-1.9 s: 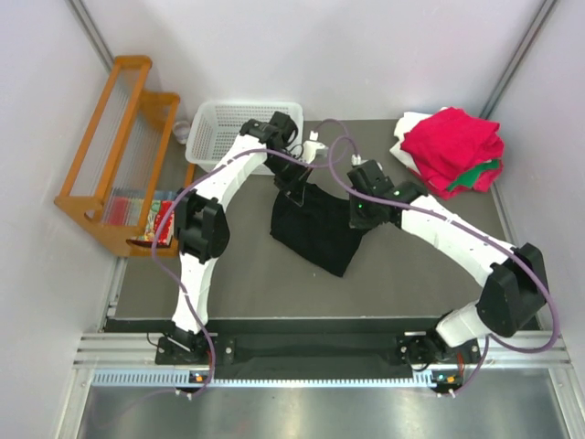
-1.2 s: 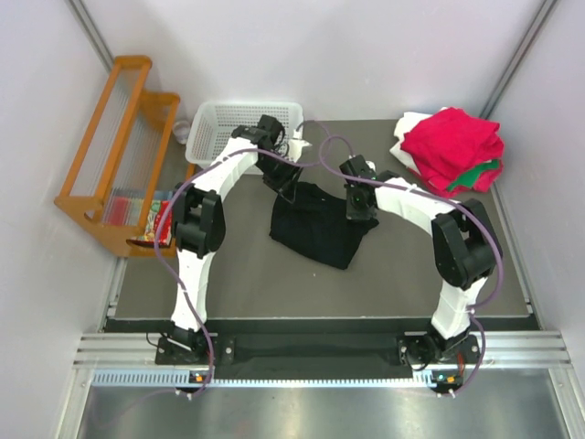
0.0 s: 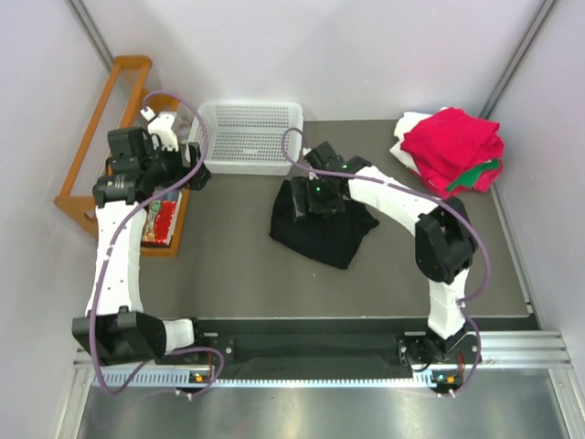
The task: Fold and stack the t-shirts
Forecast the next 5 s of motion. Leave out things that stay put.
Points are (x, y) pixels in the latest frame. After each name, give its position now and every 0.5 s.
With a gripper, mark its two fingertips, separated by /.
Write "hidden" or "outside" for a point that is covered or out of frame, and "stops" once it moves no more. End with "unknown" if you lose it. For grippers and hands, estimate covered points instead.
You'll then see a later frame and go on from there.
black t-shirt: (321, 223) (320, 223) (310, 215) (310, 215) (310, 215) (308, 215) (307, 215) (305, 214) (305, 203) (399, 135) (420, 97)
robot's left gripper: (181, 171)/(210, 174) (188, 175)/(215, 177) (195, 182)/(221, 184) (195, 183)/(221, 185) (196, 183)/(222, 186) (197, 183)/(222, 186) (198, 184)/(223, 187) (198, 184)/(223, 187) (198, 186)/(223, 190) (197, 191)/(223, 195) (200, 194)/(225, 197)
robot's right gripper: (297, 218)/(323, 215) (293, 230)/(318, 229) (290, 206)/(316, 202) (337, 218)/(363, 222) (355, 196)/(371, 211) (348, 197)/(358, 213) (323, 204)/(337, 216) (329, 216)/(330, 217) (319, 184)/(321, 185) (405, 100)/(406, 101) (447, 94)/(448, 96)

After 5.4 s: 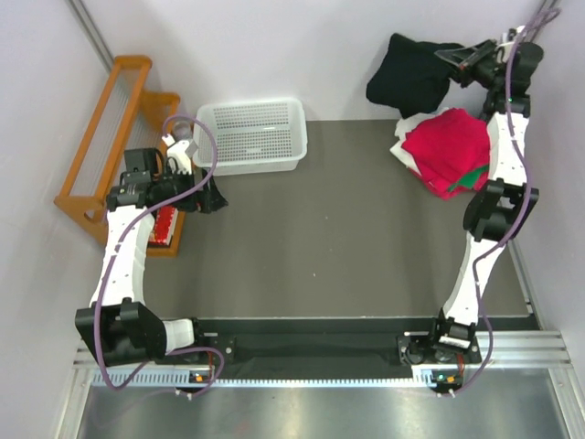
black t-shirt: (413, 74) (476, 84) (461, 108) (456, 127) (459, 125) (465, 135) (462, 126) (460, 116) (461, 121) (463, 123) (463, 128)
robot's left gripper: (203, 200)/(227, 202) (203, 200)/(227, 203) (204, 200)/(228, 203) (202, 195)/(226, 199) (201, 197)/(226, 203) (202, 199)/(226, 205) (200, 201)/(225, 207) (201, 204)/(225, 209) (201, 204)/(225, 209) (200, 206)/(225, 210) (199, 210)/(224, 215)
robot's right gripper: (436, 56)/(436, 58) (500, 50)/(499, 52) (471, 84)/(471, 87) (479, 127)/(482, 134) (487, 100)/(502, 128) (456, 70)/(474, 96) (425, 119)/(434, 145) (432, 103)/(431, 126) (436, 86)/(432, 109) (441, 74)/(433, 97) (440, 87)/(435, 107)

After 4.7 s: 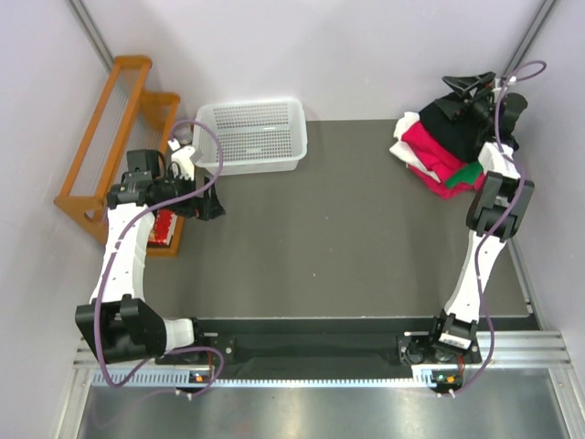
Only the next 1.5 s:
robot's left gripper: (199, 206)/(224, 211) (197, 201)/(223, 205) (187, 183)/(216, 185) (196, 199)/(223, 199)
robot's right gripper: (442, 81)/(435, 103) (428, 83)/(431, 104) (351, 153)/(381, 148) (368, 201)/(402, 199)

